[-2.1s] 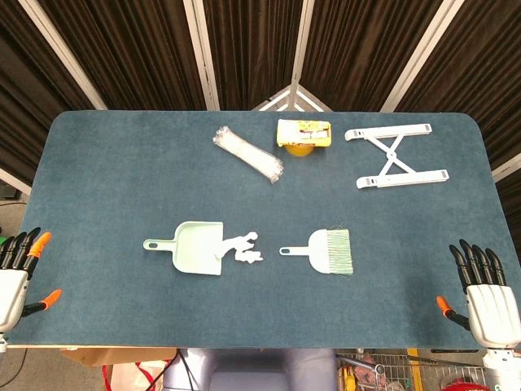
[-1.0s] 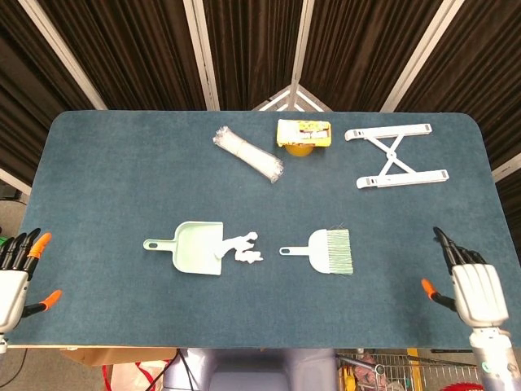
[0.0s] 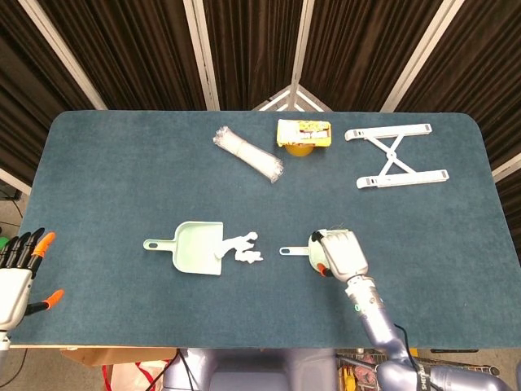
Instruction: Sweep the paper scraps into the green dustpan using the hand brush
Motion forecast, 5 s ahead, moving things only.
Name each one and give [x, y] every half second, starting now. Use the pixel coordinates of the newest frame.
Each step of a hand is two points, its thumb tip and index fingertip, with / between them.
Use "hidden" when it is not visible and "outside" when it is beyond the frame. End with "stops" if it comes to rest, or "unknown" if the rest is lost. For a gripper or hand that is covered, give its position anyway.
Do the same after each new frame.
green hand brush: [326, 251] [326, 251] [326, 251] [326, 251] [326, 251] [324, 251] [315, 246] [311, 242] [314, 240] stops
left robot hand: [63, 291]/[54, 233] [64, 291]/[56, 233] [65, 290]/[57, 232] [66, 289]/[58, 232] [67, 289]/[59, 231] [68, 290]/[60, 232] [72, 292]/[67, 234] [98, 283]/[102, 225] [125, 264]/[133, 212] [137, 257]/[142, 224] [146, 255]/[149, 230]
right robot hand: [319, 265]/[313, 238] [312, 264]/[308, 239] [305, 261]/[302, 239] [300, 258]/[298, 241] [299, 257]/[297, 242] [299, 256]/[297, 243] [295, 251]/[294, 237] [295, 243]/[294, 229] [300, 239]/[298, 225] [303, 239]/[301, 225] [304, 239]/[302, 226]

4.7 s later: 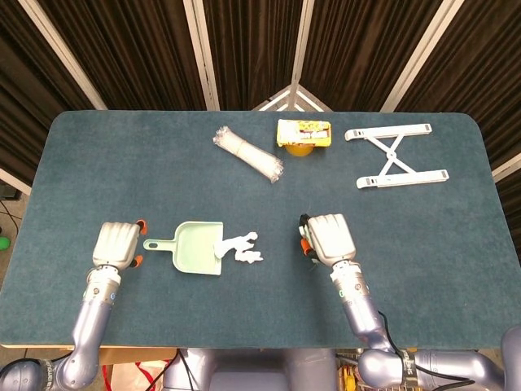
green dustpan: [194, 247] [194, 247] [196, 247] [204, 247] [215, 251] [221, 254] [223, 254] [221, 253] [224, 256] stops
green hand brush: [316, 241] [316, 242] [315, 242] [313, 243] [292, 249] [270, 253] [265, 244] [284, 240] [271, 252] [256, 260] [248, 256]
long white paper scrap: [235, 244] [235, 244] [235, 244] [235, 244] [239, 242] [233, 243] [228, 244] [226, 243] [229, 246] [228, 249] [227, 250]
small white paper scrap: [248, 257] [248, 257] [248, 257] [248, 257] [249, 257] [246, 258] [245, 258] [247, 257] [245, 260] [239, 266] [235, 271]
left robot hand: [141, 257]/[144, 228] [149, 253]/[152, 231] [158, 252]/[161, 234] [168, 252]/[171, 235] [180, 255]/[183, 239] [188, 257]/[190, 242] [189, 257]/[192, 241] [187, 256]/[190, 240] [191, 258]/[194, 243] stops
right robot hand: [303, 239]/[301, 226] [304, 239]/[303, 226] [304, 240]/[302, 226] [302, 242]/[300, 227] [281, 250]/[278, 235] [260, 255]/[258, 240] [260, 245]/[258, 230] [281, 239]/[279, 224] [263, 252]/[261, 237] [245, 260]/[243, 245] [237, 256]/[236, 240]

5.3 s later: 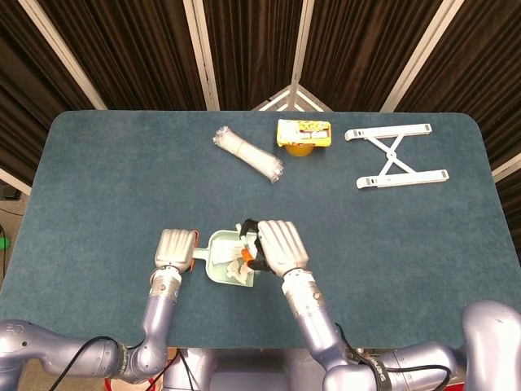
green dustpan: [226, 257] [225, 257] [228, 258] [231, 260] [233, 261] [230, 259] [228, 258] [226, 257] [223, 256] [216, 255] [213, 256]
green hand brush: [252, 247] [282, 253] [267, 261] [253, 269] [253, 269] [258, 268] [260, 268] [261, 267] [266, 263] [278, 255] [299, 244]
long white paper scrap: [230, 251] [231, 250] [234, 252] [233, 253] [232, 253] [229, 253] [228, 253] [226, 252] [224, 250] [220, 246] [218, 246]
small white paper scrap: [238, 271] [239, 270] [240, 271] [231, 273] [228, 273] [227, 270] [226, 268] [225, 268] [223, 267] [217, 267] [214, 268]
left robot hand: [193, 260]/[195, 244] [192, 260]/[195, 244] [195, 261]/[197, 245] [198, 262]/[200, 247] [198, 262]/[202, 247] [195, 261]/[199, 245] [194, 260]/[197, 244] [192, 260]/[195, 244] [189, 258]/[192, 243] [182, 259]/[185, 243] [175, 260]/[178, 228]
right robot hand: [244, 250]/[242, 235] [274, 252]/[274, 237] [256, 261]/[257, 250] [237, 263]/[237, 255] [235, 263]/[235, 256] [246, 262]/[245, 255] [250, 263]/[249, 255] [252, 257]/[251, 249] [256, 250]/[255, 242] [267, 242]/[266, 234] [289, 230]/[288, 222]

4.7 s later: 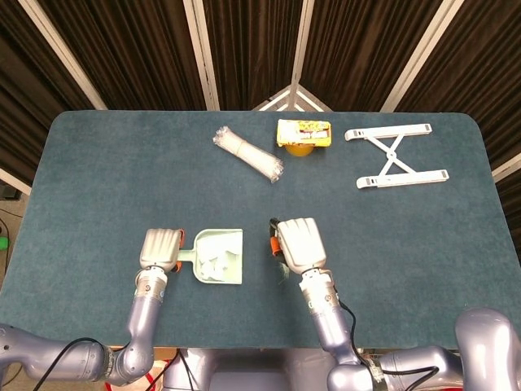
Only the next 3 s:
green hand brush: [283, 251] [309, 239] [335, 231] hidden [324, 245] stops
left robot hand: [179, 261]/[182, 244] [172, 258]/[175, 218] [161, 254]/[163, 200] [141, 253]/[139, 197] [134, 256]/[132, 199] [126, 263]/[123, 204] [98, 278]/[94, 221]
right robot hand: [273, 238]/[272, 231] [300, 224]/[299, 217] [334, 211]/[333, 204] [359, 213]/[359, 204] [334, 236]/[334, 200] [345, 247]/[345, 199] [404, 263]/[412, 215]

